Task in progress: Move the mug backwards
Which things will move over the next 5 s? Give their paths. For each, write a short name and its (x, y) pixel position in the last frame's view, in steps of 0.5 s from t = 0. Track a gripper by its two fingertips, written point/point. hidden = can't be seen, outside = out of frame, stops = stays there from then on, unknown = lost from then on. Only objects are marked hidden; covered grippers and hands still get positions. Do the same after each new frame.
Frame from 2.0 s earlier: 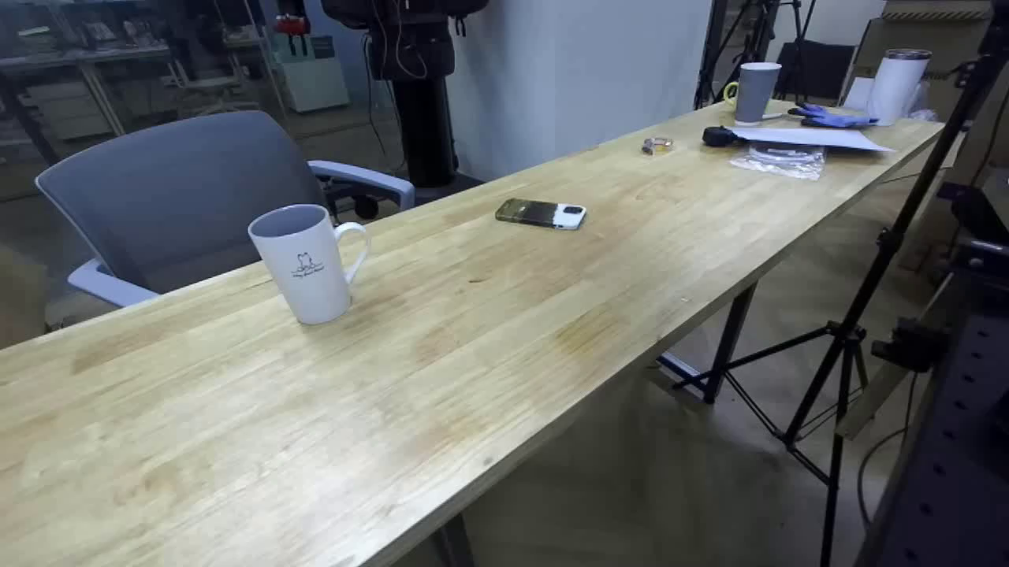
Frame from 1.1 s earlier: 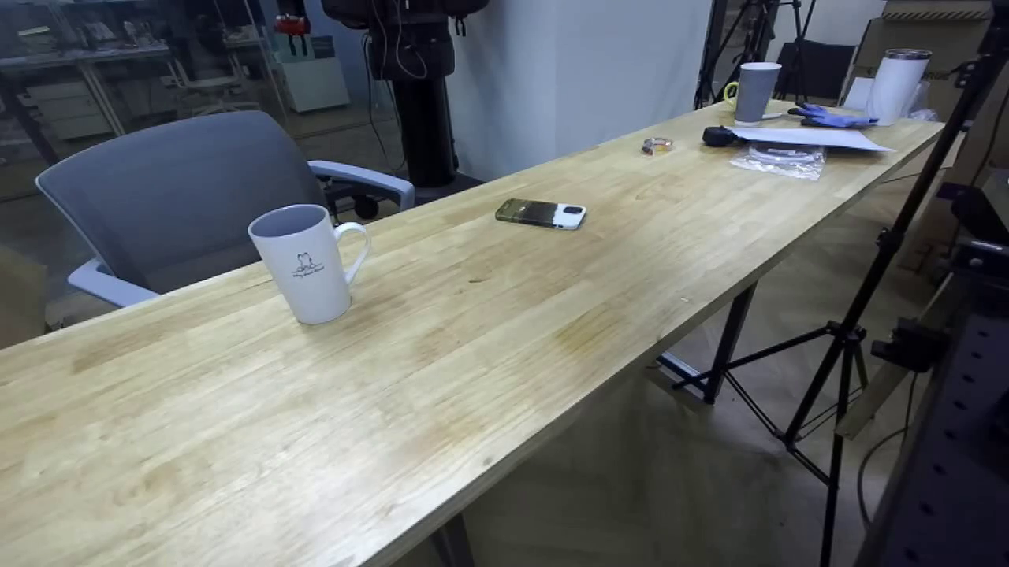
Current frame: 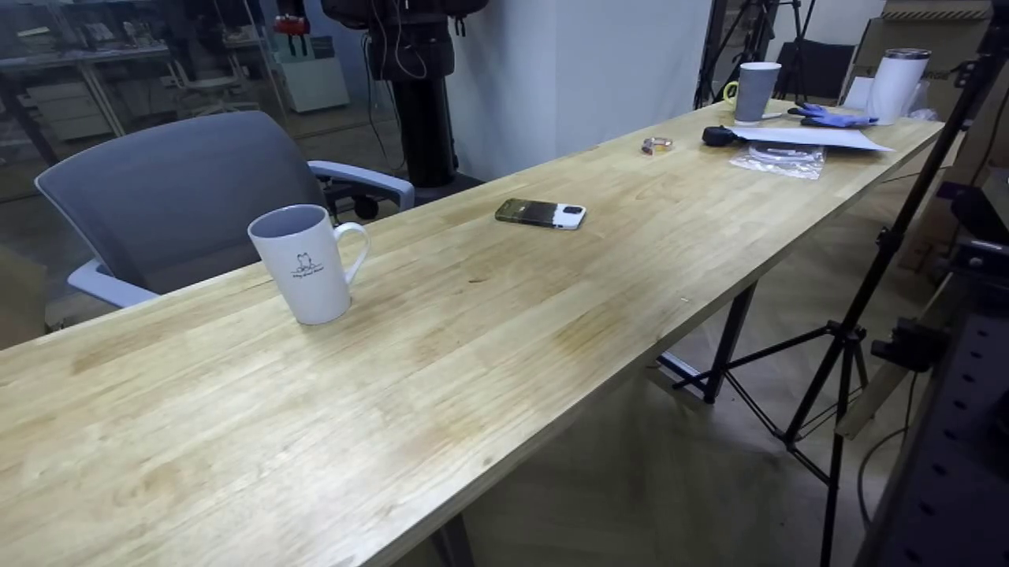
gripper: outside (337, 25)/(229, 32) (295, 38)/(187, 45) (289, 40)/(182, 47) (292, 48)/(187, 56) (304, 97)/(206, 112) (291, 132)/(199, 156) (260, 155)/(168, 188) (262, 170)/(172, 204) (280, 187)/(197, 220) (281, 202)/(201, 237)

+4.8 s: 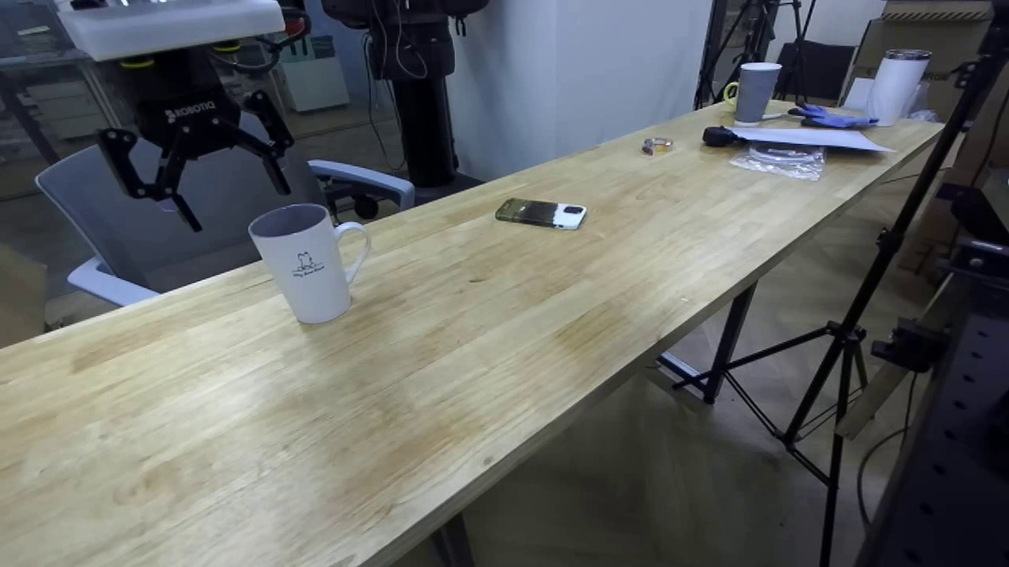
white mug with cat print: (307, 263) (307, 263) (307, 263) (307, 263) (307, 263) (307, 263) (310, 260) (312, 254) (303, 232) (294, 196) (285, 174)
gripper: (281, 196)/(200, 230) (282, 214)/(203, 250) (281, 227)/(203, 264) (286, 230)/(211, 267) (297, 239)/(224, 277) (296, 255)/(247, 282) (282, 265)/(270, 272) (283, 266)/(276, 270) (274, 234)/(267, 237) (265, 196)/(257, 200) (252, 172)/(244, 176)

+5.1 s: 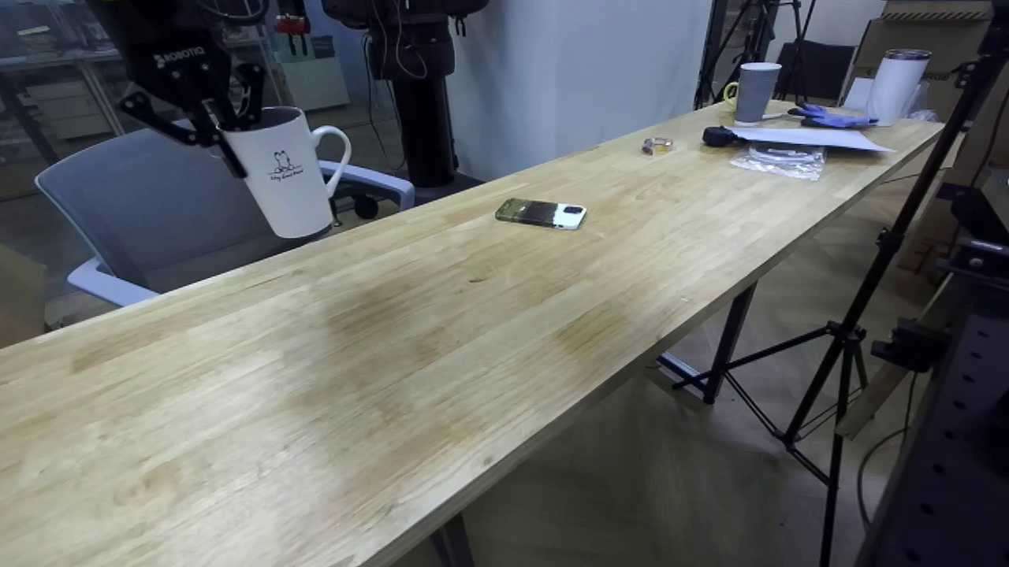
white mug with cat print: (284, 172) (294, 203) (331, 241) (365, 266) (390, 290) (398, 304) (405, 307) (413, 310) stops
gripper: (251, 173)/(243, 177) (256, 206)/(247, 210) (295, 246)/(285, 251) (329, 273)/(320, 279) (353, 300)/(344, 305) (362, 309)/(352, 315) (375, 305)/(367, 311) (383, 316)/(375, 321) (385, 321)/(377, 326) (404, 306)/(366, 331) (418, 254)/(345, 307)

